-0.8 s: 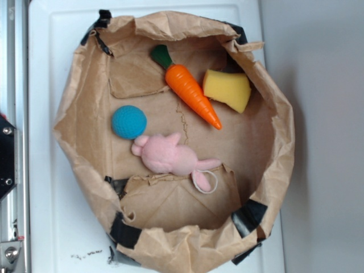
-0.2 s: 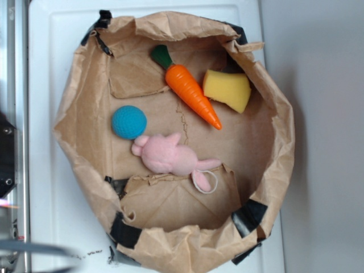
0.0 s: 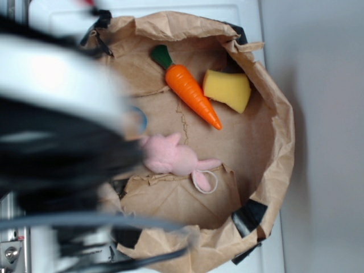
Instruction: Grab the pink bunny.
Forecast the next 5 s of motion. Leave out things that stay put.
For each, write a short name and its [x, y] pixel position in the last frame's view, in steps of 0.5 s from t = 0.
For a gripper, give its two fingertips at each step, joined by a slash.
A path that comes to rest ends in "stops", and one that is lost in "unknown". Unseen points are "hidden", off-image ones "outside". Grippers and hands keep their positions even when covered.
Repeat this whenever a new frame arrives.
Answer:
robot's right gripper: [72, 141]/[74, 236] [112, 135]/[115, 226] [126, 129]/[129, 212] [154, 110]/[156, 177] [165, 121]/[166, 178] [148, 146]/[141, 201] [146, 158]/[137, 214] [149, 160]/[143, 217] [159, 159]/[153, 216] [196, 156]/[194, 207] [197, 158]/[195, 196]

